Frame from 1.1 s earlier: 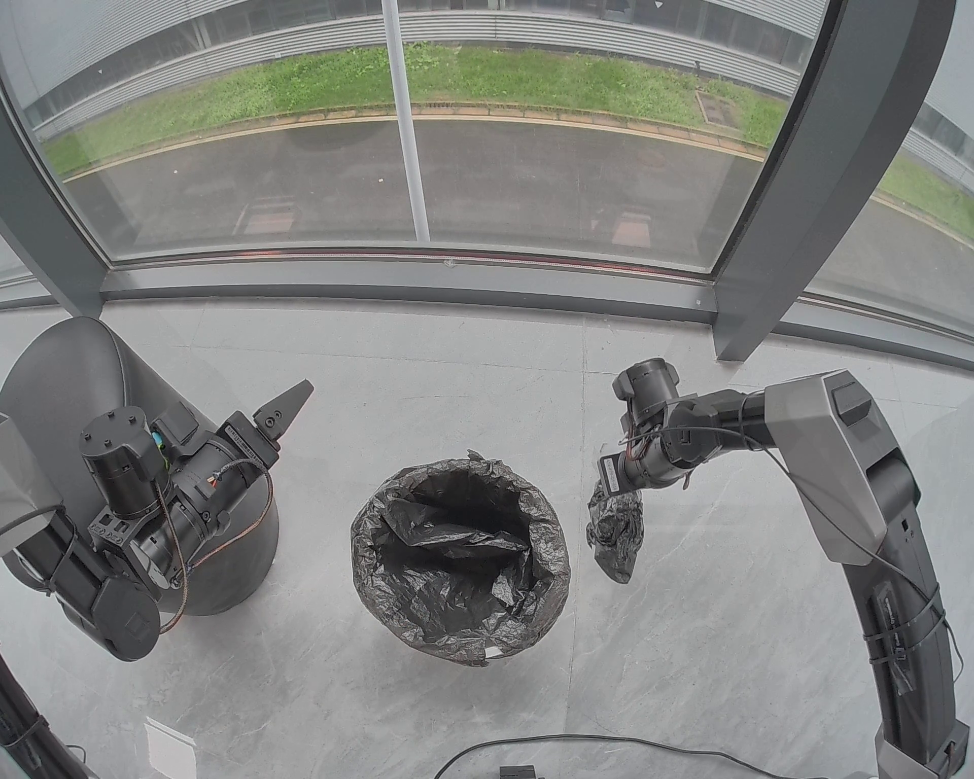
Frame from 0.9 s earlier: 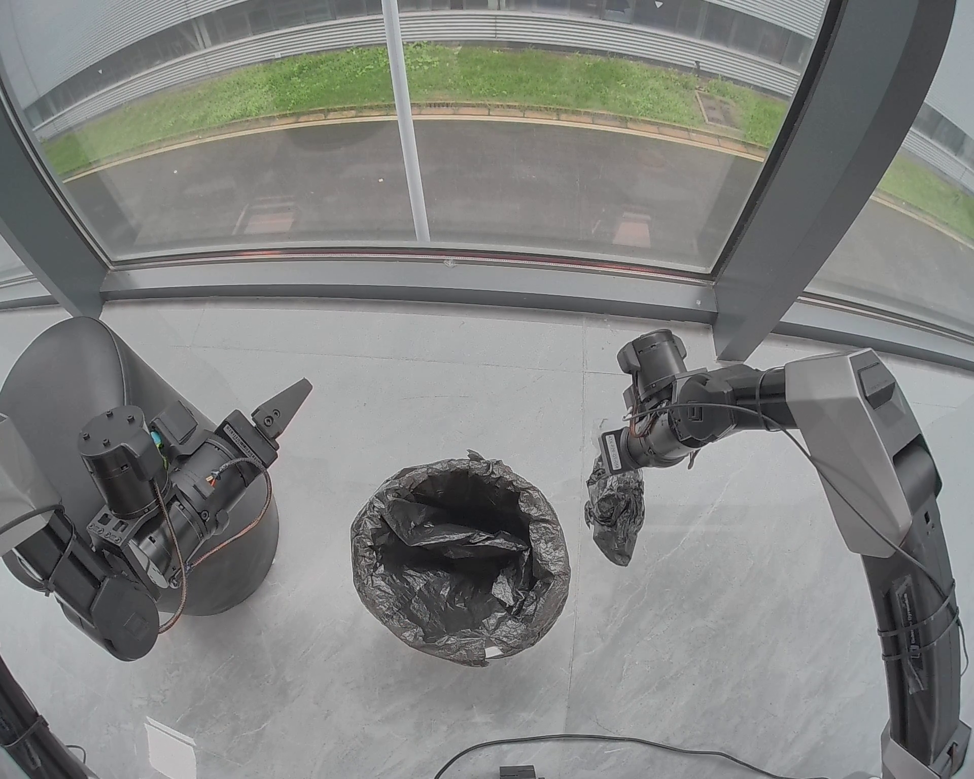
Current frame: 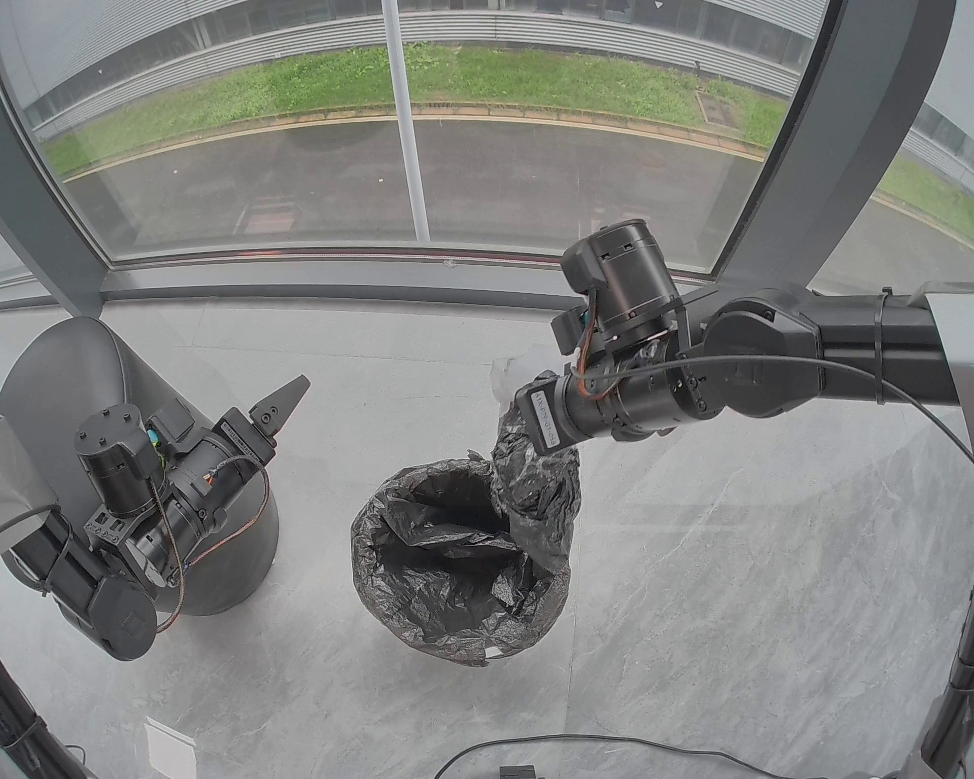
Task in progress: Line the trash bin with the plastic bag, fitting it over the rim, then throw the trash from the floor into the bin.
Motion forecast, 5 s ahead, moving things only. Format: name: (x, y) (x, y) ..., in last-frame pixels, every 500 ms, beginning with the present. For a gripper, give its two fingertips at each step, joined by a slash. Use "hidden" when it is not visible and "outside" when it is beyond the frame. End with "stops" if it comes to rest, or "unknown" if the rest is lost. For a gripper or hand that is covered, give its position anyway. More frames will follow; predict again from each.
crumpled black and white plastic trash: (534, 469) (463, 514) (453, 549) (451, 554) (455, 560) (457, 562) (458, 565) stops
robot's right gripper: (537, 419)/(542, 418) (459, 469)/(464, 467) (444, 515)/(449, 513) (433, 523)/(450, 514) (399, 538)/(479, 498) (357, 531)/(435, 495) (356, 554)/(426, 525) (391, 556)/(458, 531) (403, 561)/(468, 536) (408, 555)/(474, 533) (389, 536)/(467, 516)

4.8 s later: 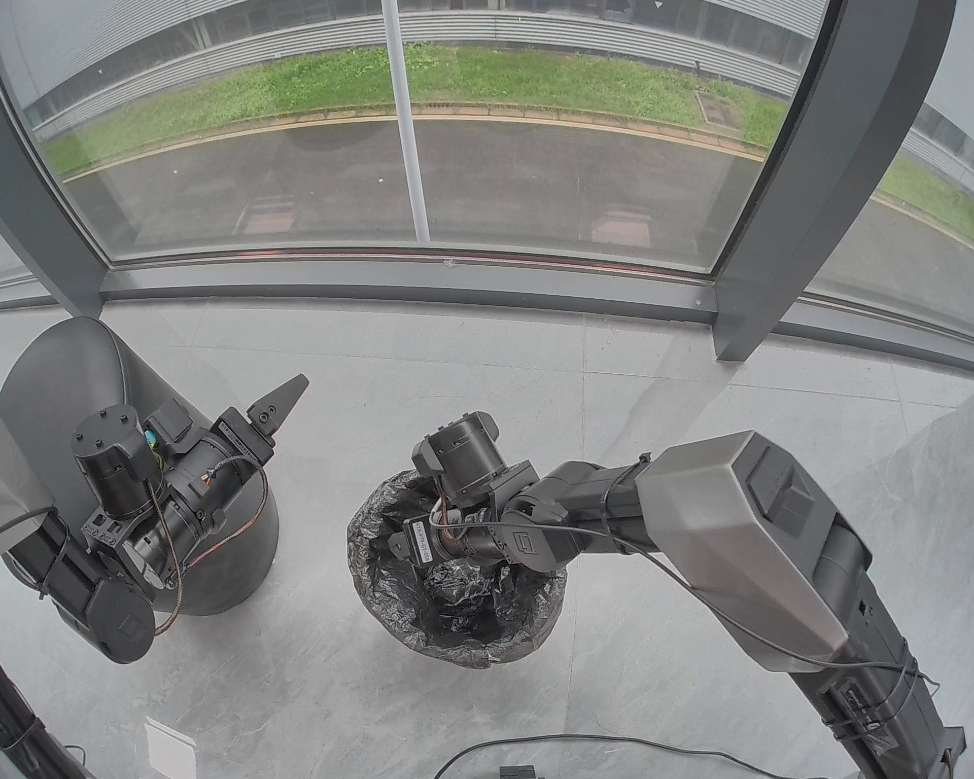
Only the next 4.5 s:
robot's left gripper: (266, 432)/(308, 390) (260, 406)/(303, 364) (194, 432)/(260, 434) (79, 529)/(133, 561) (13, 601)/(60, 646) (34, 657)/(100, 698) (28, 650)/(94, 681) (44, 660)/(111, 695) stops
robot's right gripper: (395, 544)/(467, 524) (407, 511)/(498, 487) (578, 454)/(676, 425) (876, 374)/(936, 368) outside outside outside (955, 618)/outside (937, 634)/outside (920, 651)/(972, 616)

